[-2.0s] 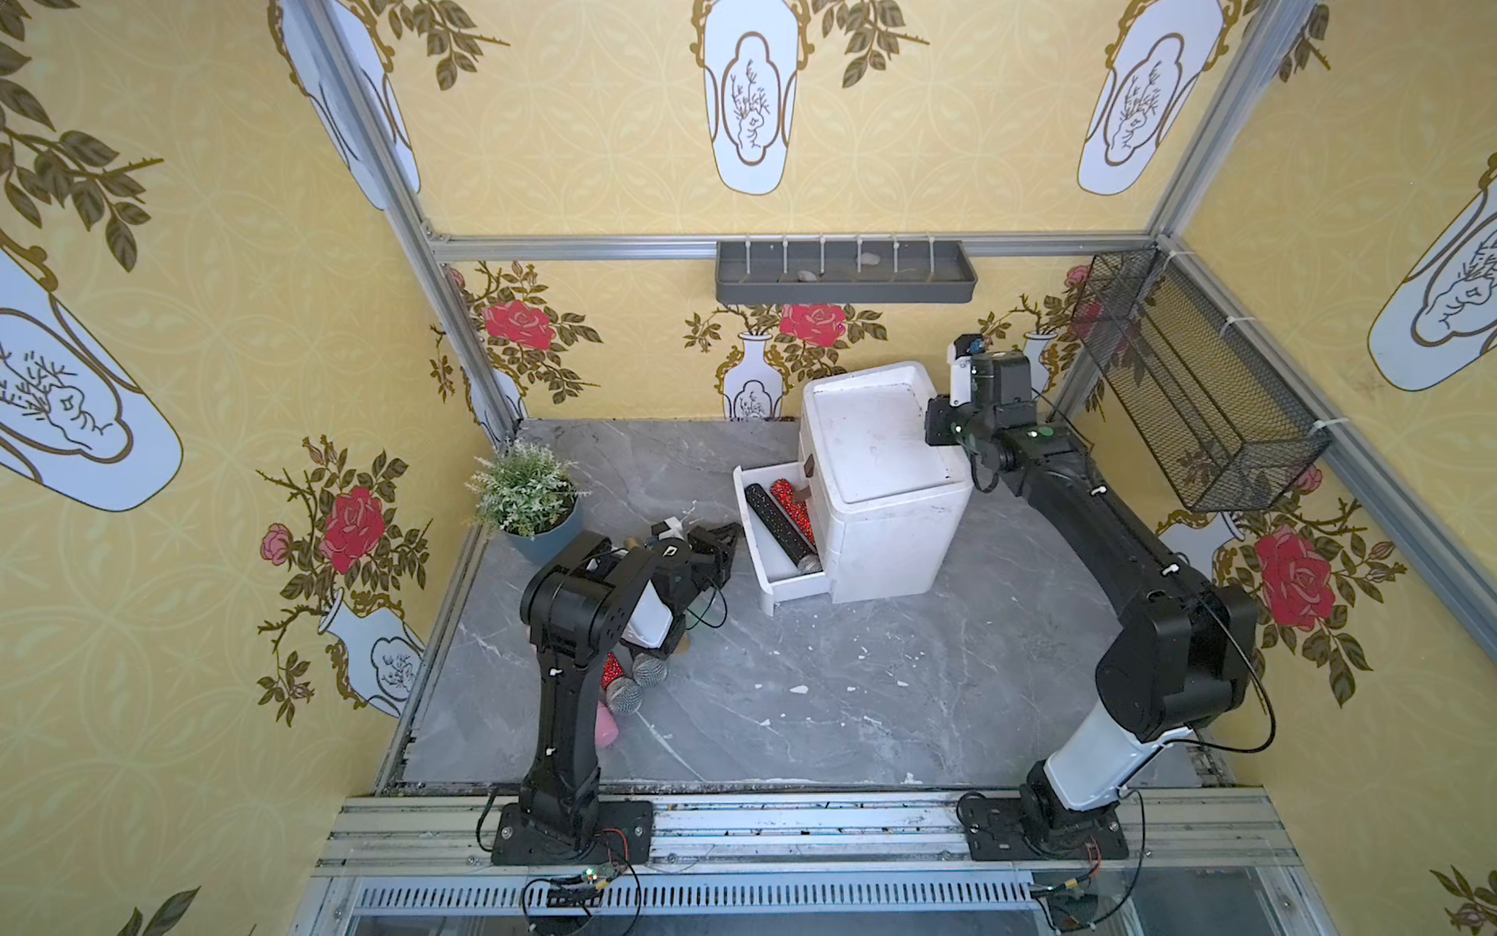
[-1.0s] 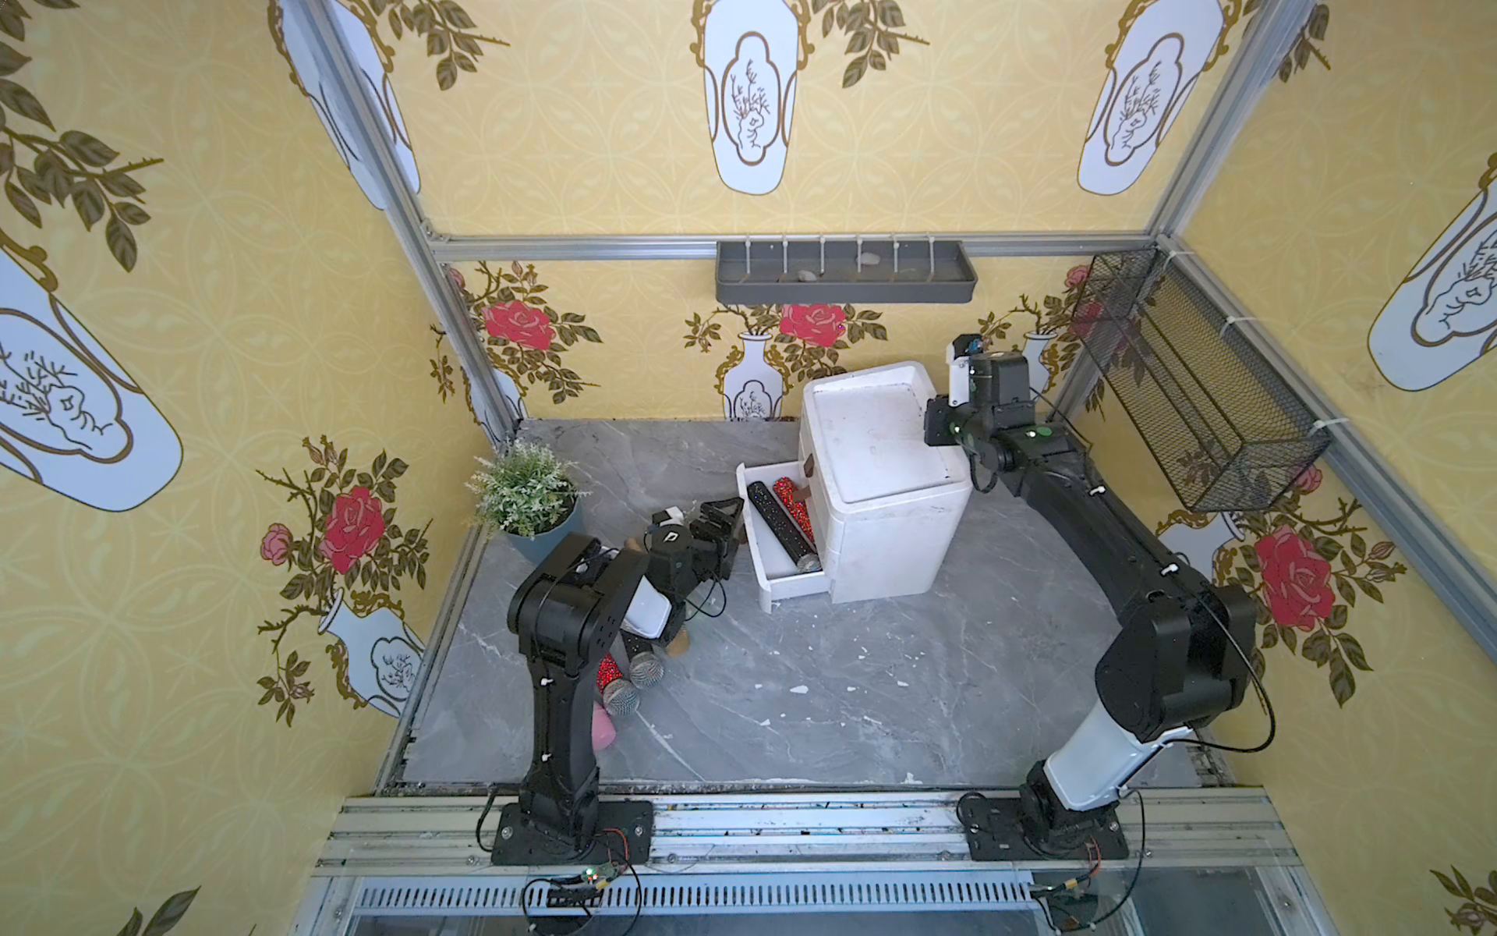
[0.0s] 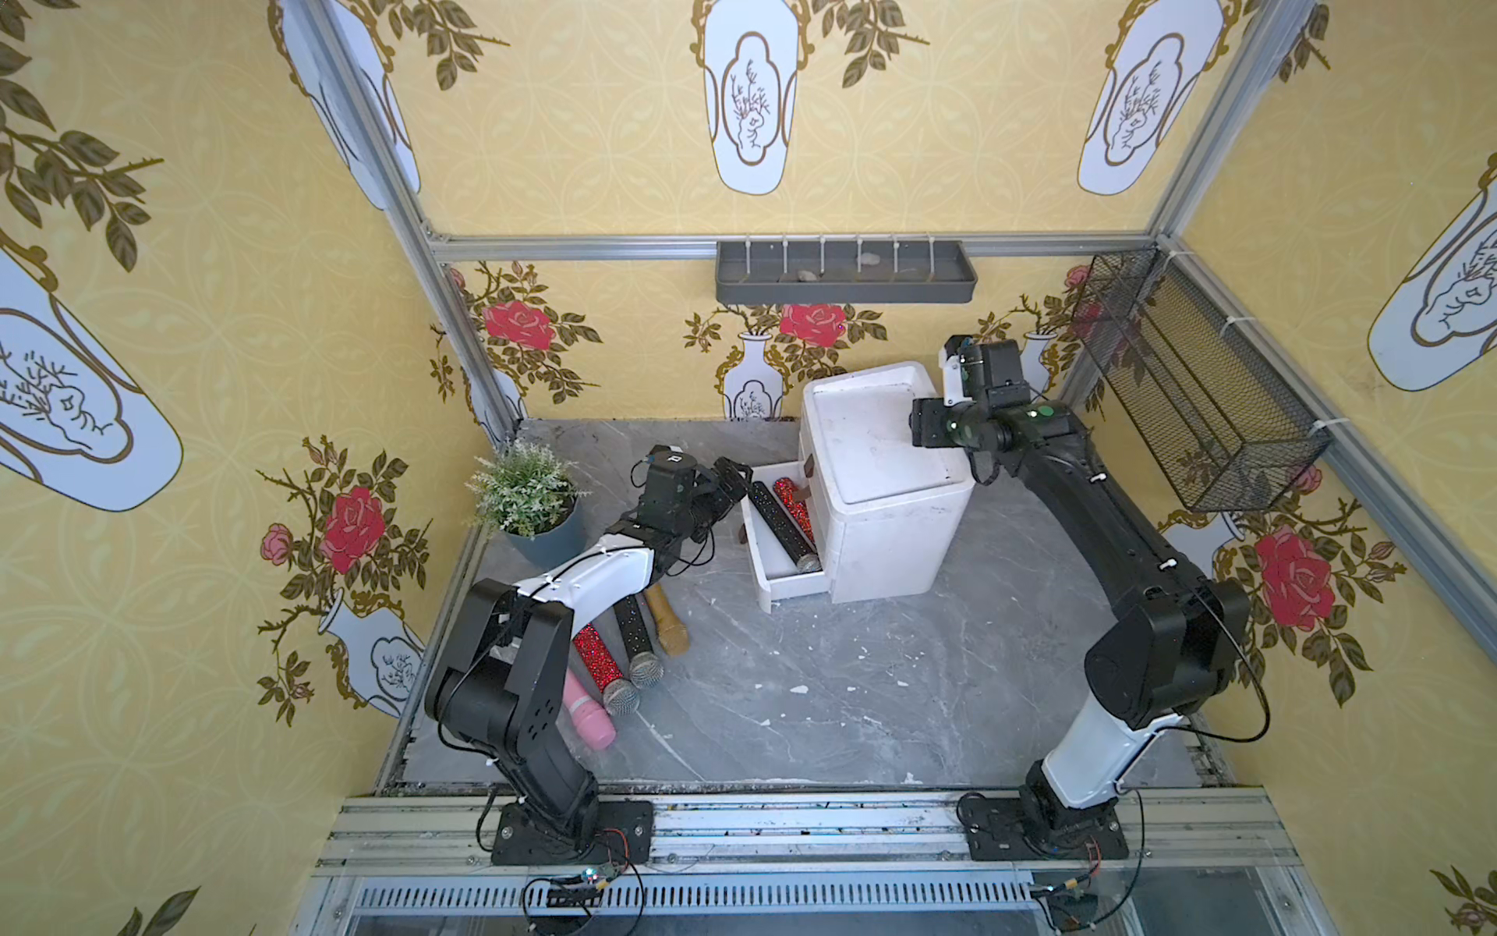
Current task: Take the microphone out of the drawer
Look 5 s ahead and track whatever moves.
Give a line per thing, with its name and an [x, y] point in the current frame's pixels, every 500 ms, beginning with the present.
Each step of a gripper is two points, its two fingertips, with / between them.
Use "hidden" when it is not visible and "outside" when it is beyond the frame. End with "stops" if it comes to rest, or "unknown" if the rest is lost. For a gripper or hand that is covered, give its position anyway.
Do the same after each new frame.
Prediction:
black glitter microphone: [781, 526] [781, 526] [781, 526] [791, 526] [795, 526] [795, 529] [795, 529] [791, 519] [786, 496] [732, 533] [699, 562]
robot's left gripper: [718, 506]/[750, 471] [704, 529]/[742, 497] [679, 570]/[720, 541] [692, 578]/[729, 547] [703, 572]/[738, 540] [710, 567]/[742, 534] [711, 566]/[743, 534] [713, 566]/[744, 533] [709, 565]/[741, 533] [639, 561]/[677, 526] [615, 587]/[656, 550]
robot's right gripper: [912, 415]/[955, 414] [826, 412]/[855, 405] [753, 482]/[771, 477] [762, 508]/[782, 504] [770, 518]/[792, 512] [777, 529]/[800, 518] [781, 527]/[797, 520] [777, 504]/[796, 498] [770, 480]/[790, 475] [716, 501]/[736, 496] [680, 565]/[698, 559]

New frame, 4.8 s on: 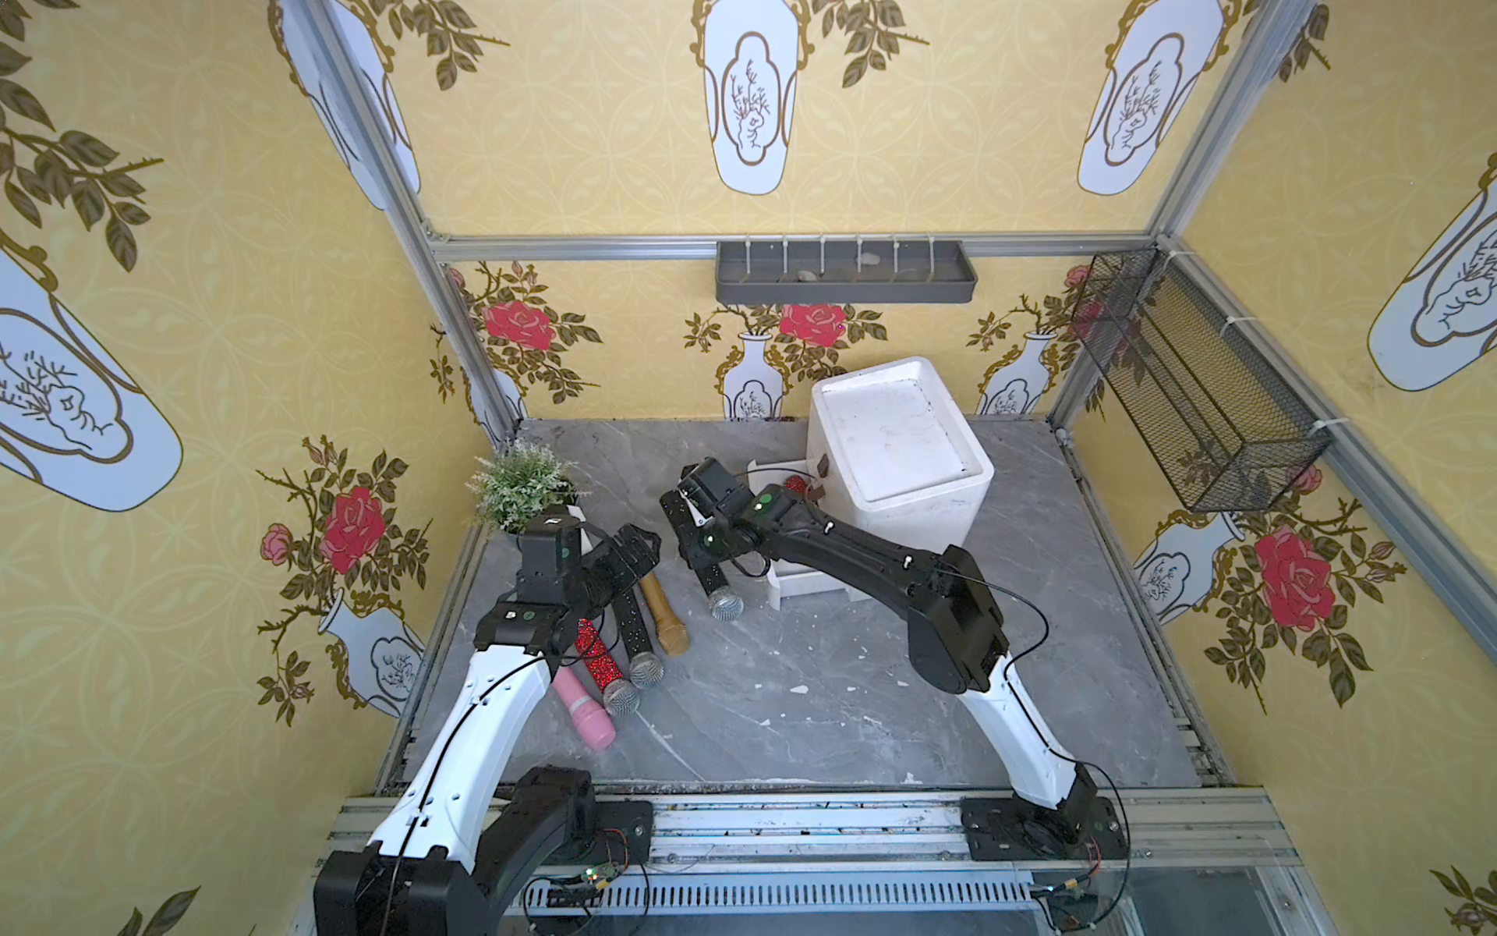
robot's left gripper: [617, 575]/[658, 539] [615, 594]/[656, 556] [621, 601]/[660, 563] [635, 598]/[670, 559] [680, 581]/[712, 546] stops
robot's right gripper: [682, 546]/[702, 540] [681, 569]/[699, 562] [671, 566]/[697, 557] [670, 511]/[703, 503] [740, 487]/[771, 481] [779, 507]/[805, 497] [789, 513]/[813, 499] [795, 511]/[817, 495] [794, 517]/[813, 504] [782, 519]/[804, 508] [779, 516]/[798, 507]

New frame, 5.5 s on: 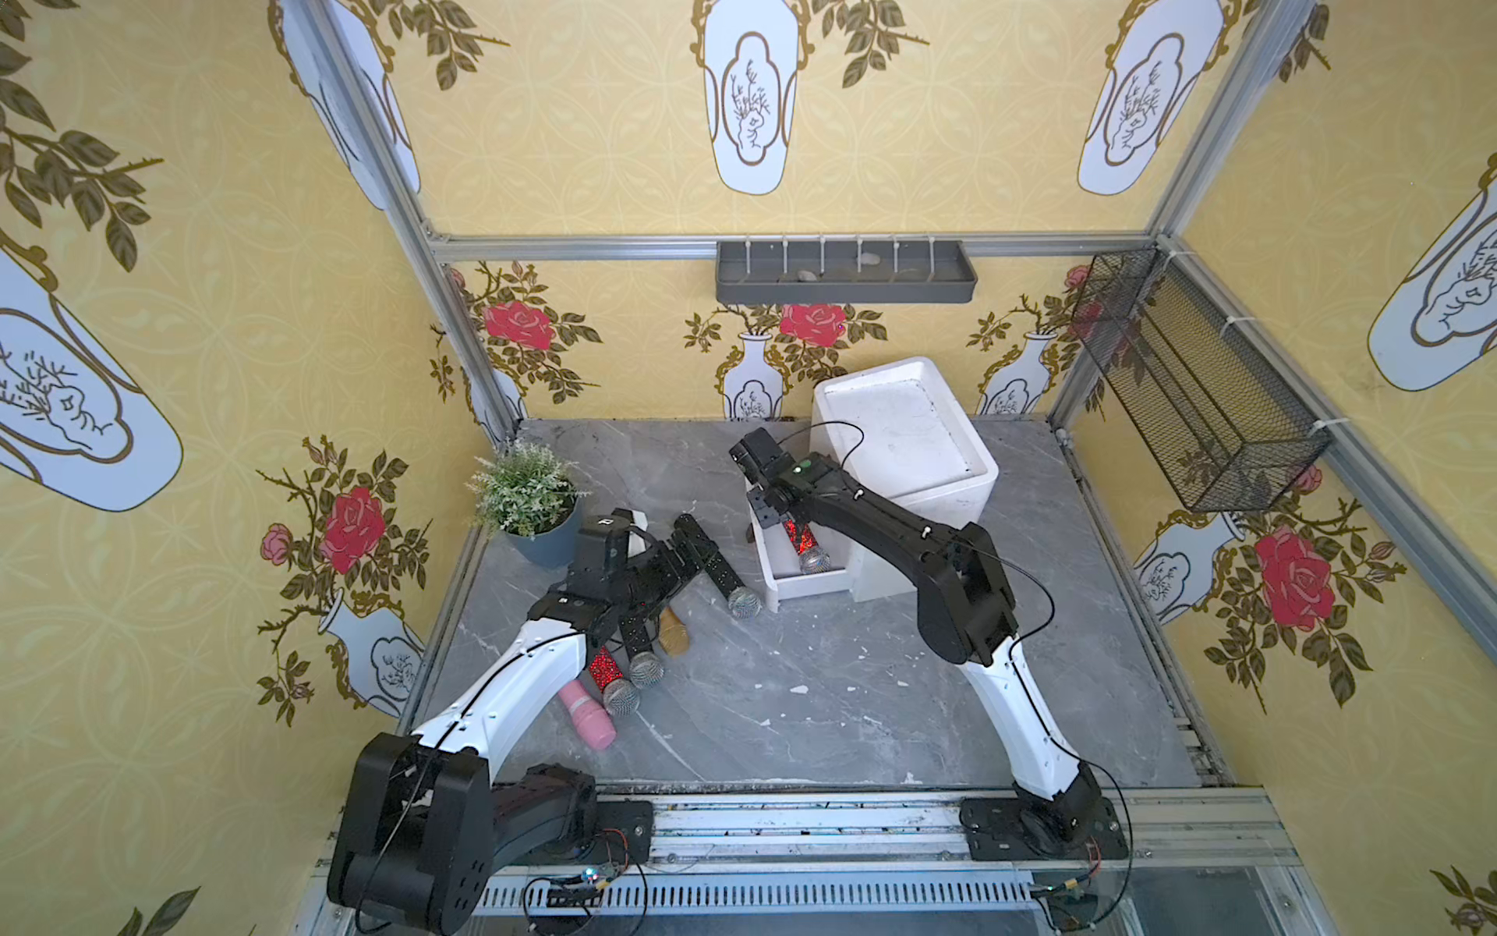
red glitter microphone: [795, 529] [778, 511] [720, 530] [690, 592] [697, 604] stops
robot's left gripper: [683, 581]/[716, 547] [674, 579]/[709, 546] [612, 584]/[649, 547] [596, 596]/[635, 558] [599, 598]/[637, 559] [603, 599]/[640, 560] [632, 585]/[665, 548] [676, 566]/[711, 533] [696, 559]/[728, 528] [720, 539]/[724, 536] [742, 531]/[743, 530]
robot's right gripper: [773, 498]/[792, 489] [753, 474]/[774, 465] [703, 500]/[723, 490] [666, 573]/[686, 563] [676, 594]/[695, 585] [661, 567]/[695, 552] [726, 449]/[770, 437] [888, 412]/[932, 410] [958, 428]/[1000, 432] [960, 431]/[981, 432] [960, 431]/[970, 431]

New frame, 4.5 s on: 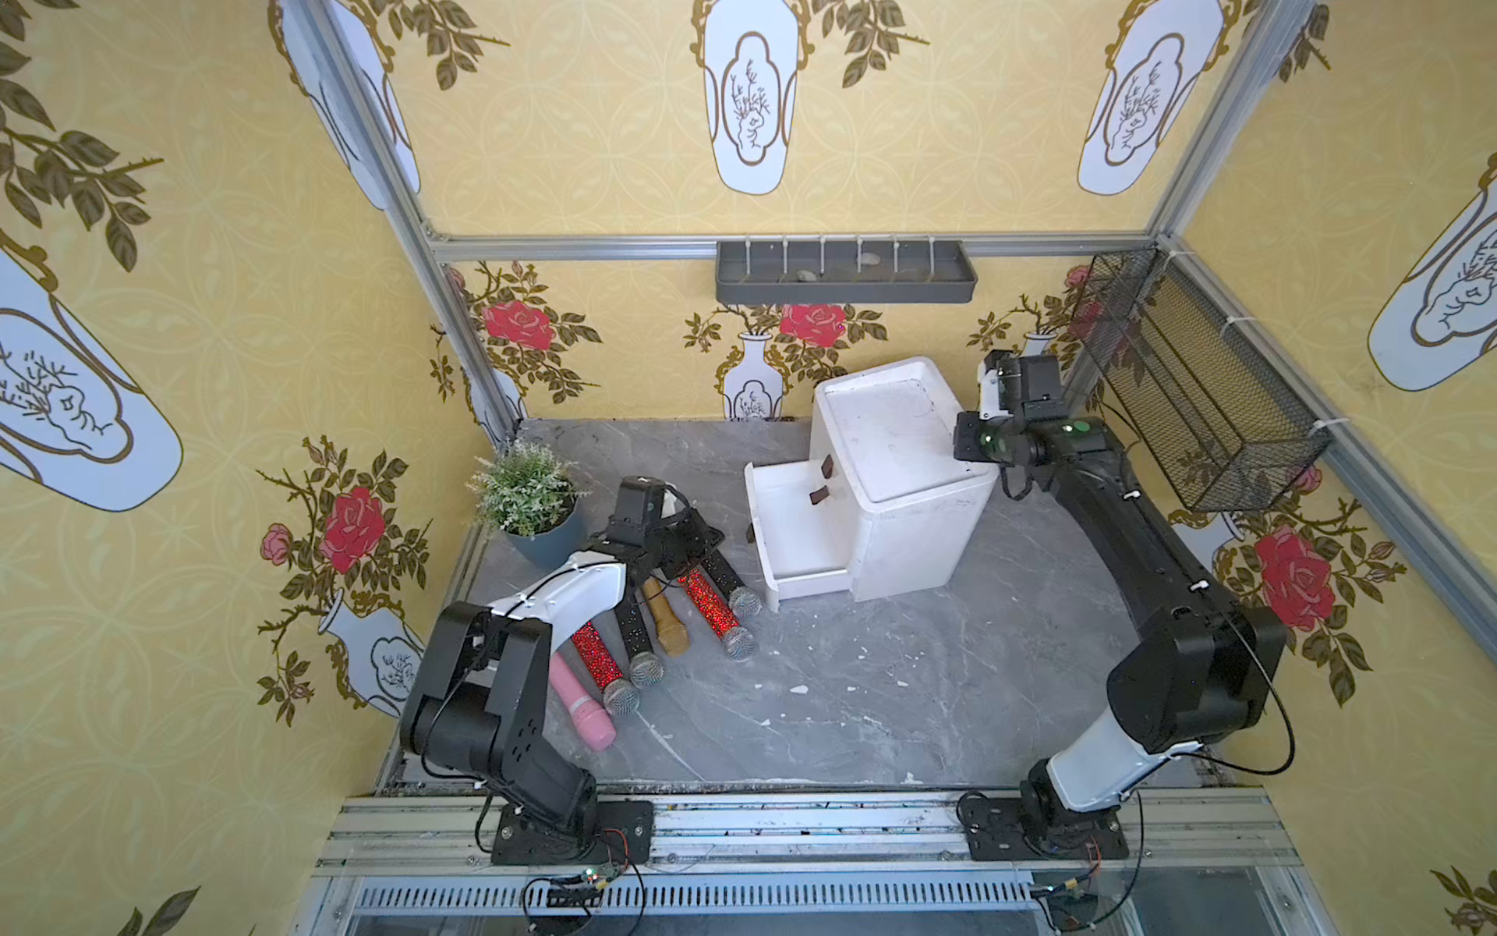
white drawer: [798, 529] [800, 517] [809, 517] [842, 517] [868, 517] [868, 517] [869, 519] [873, 528] stops
robot's left gripper: [720, 539]/[724, 536] [742, 531]/[743, 530] [760, 520]/[761, 519] [807, 514]/[808, 513] [822, 513]/[823, 513] [793, 517]/[824, 489] [703, 517]/[749, 494] [563, 578]/[624, 552] [539, 597]/[600, 569] [543, 585]/[605, 568] [566, 573]/[627, 568]
robot's right gripper: [960, 431]/[981, 432] [960, 431]/[970, 431] [957, 431]/[967, 431] [956, 431]/[966, 431] [954, 430]/[964, 430] [929, 403]/[986, 407] [976, 436]/[1040, 449] [1006, 461]/[1067, 487] [1022, 449]/[1089, 472] [1050, 540]/[1114, 570] [985, 578]/[1042, 590]

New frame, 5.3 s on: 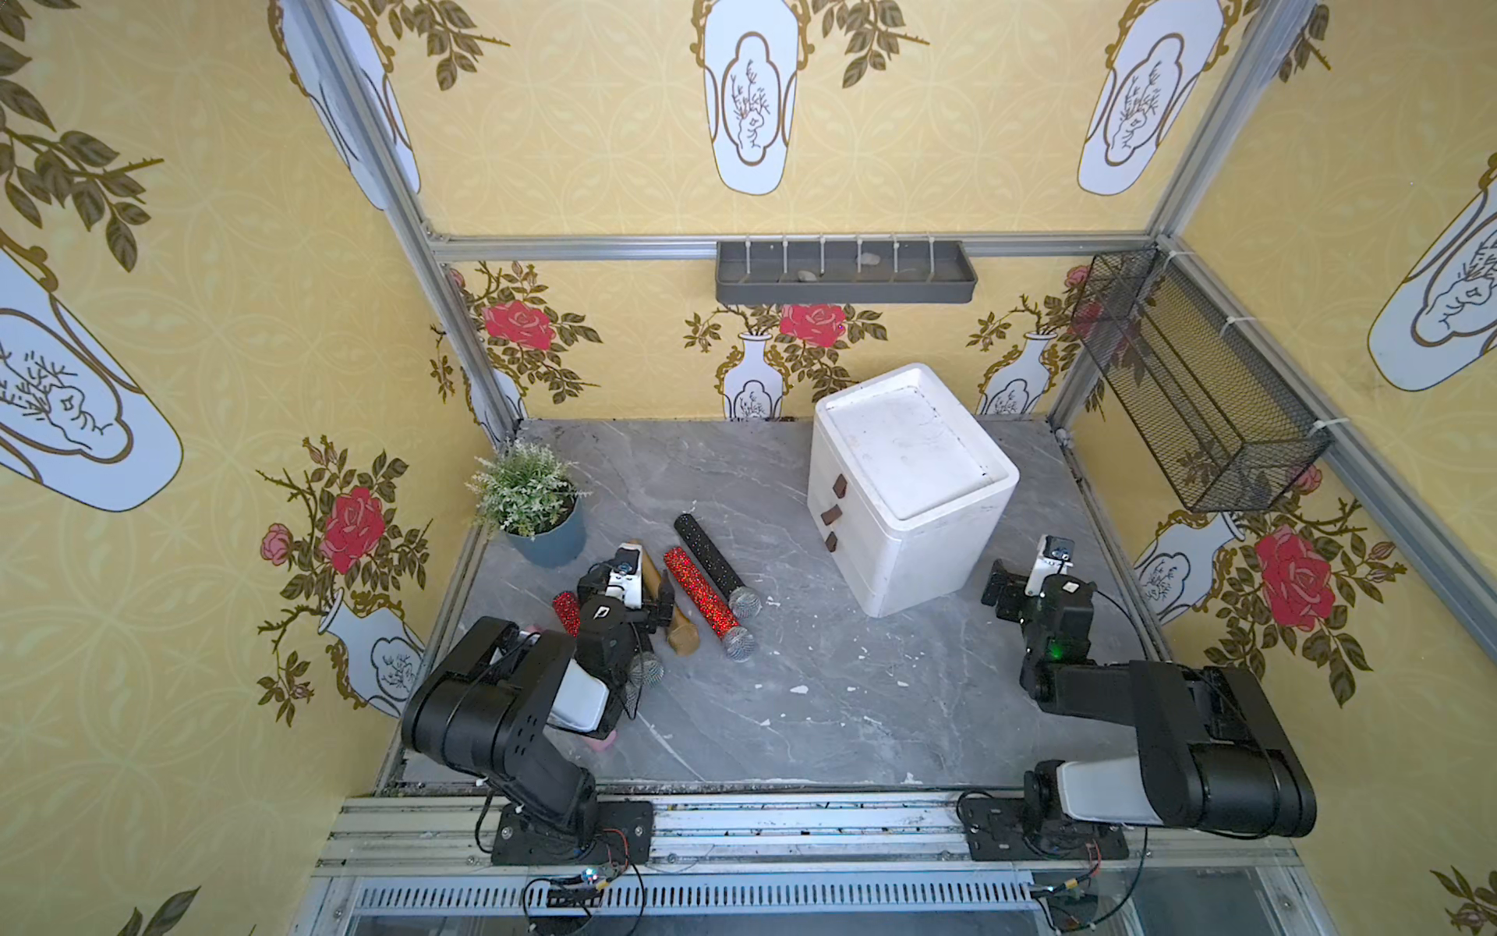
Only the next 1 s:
robot's left gripper: [606, 566]/[663, 573] [548, 524]/[621, 523] [550, 590]/[612, 589]

